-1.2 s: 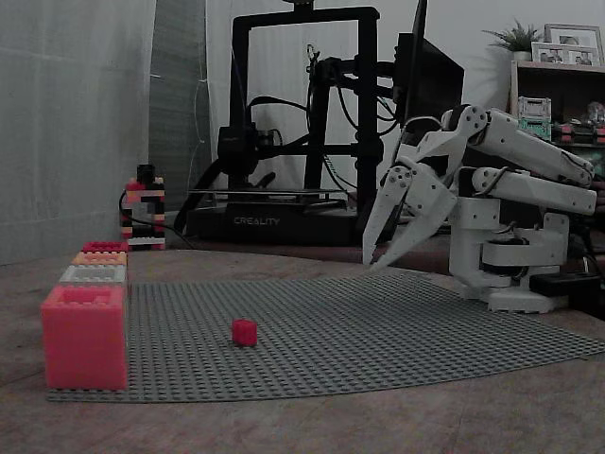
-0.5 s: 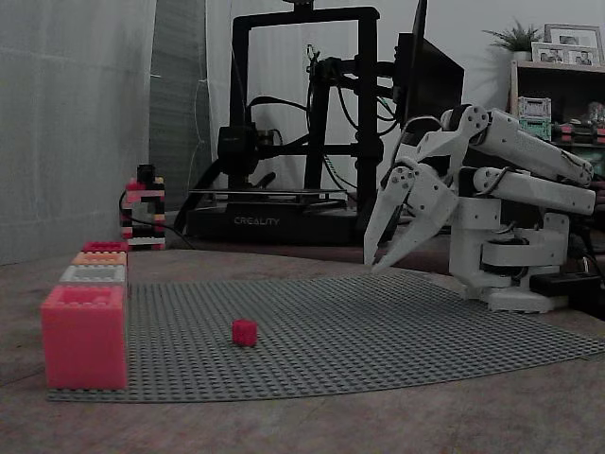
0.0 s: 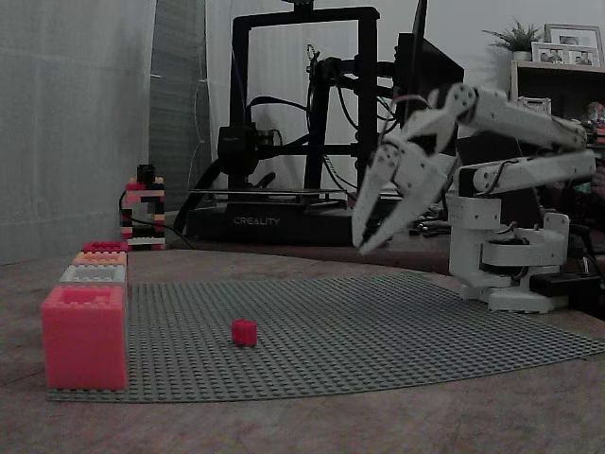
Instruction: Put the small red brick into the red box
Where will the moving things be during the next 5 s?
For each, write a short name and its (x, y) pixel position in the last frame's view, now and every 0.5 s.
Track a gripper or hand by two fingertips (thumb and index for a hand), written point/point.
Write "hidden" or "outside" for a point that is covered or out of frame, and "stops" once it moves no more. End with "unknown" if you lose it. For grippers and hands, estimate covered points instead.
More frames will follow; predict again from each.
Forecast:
small red brick: (244, 332) (244, 332) (244, 332) (244, 332) (244, 332) (244, 332) (244, 332) (245, 326) (213, 283) (159, 217) (130, 203)
human hand: outside (586, 148)/(579, 159) (579, 143)/(571, 153) (573, 138)/(562, 147) (571, 139)/(560, 148) (570, 140)/(559, 149) (569, 140)/(558, 149) (569, 140)/(559, 149) (567, 141)/(556, 149) (563, 141)/(550, 150) (556, 143)/(544, 153)
gripper: (358, 250)/(358, 250) (337, 227)/(336, 226) (308, 262)/(289, 260) (281, 292)/(254, 290) (269, 315)/(241, 314) (265, 326)/(235, 325) (259, 338)/(231, 338) (256, 342)/(250, 342) (224, 272)/(217, 269) (141, 189)/(136, 184) (131, 217)/(127, 212)

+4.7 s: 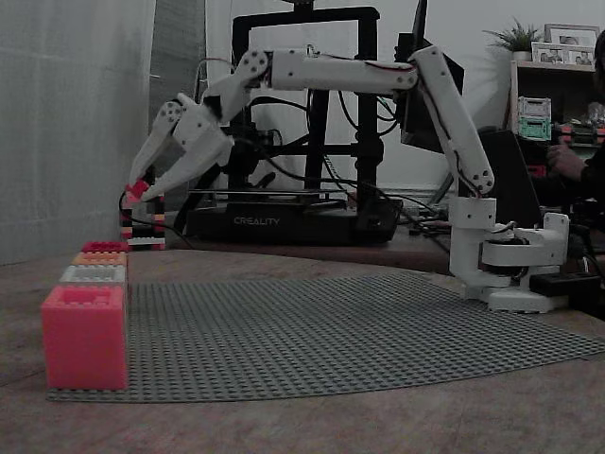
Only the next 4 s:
small red brick: (137, 190) (125, 211) (117, 224) hidden hidden hidden hidden hidden hidden
human hand: (562, 142)/(547, 150) (553, 144)/(541, 155) (549, 145)/(539, 157) (553, 144)/(542, 154) (558, 143)/(545, 152) (578, 149)/(567, 157) (599, 158)/(592, 167) outside outside
gripper: (137, 197)/(133, 193) (123, 223)/(119, 218) (109, 230)/(106, 225) (105, 235)/(98, 225) (110, 239)/(110, 239) (166, 206)/(166, 206) (326, 255)/(326, 255) (374, 279)/(374, 279) (373, 271)/(373, 271)

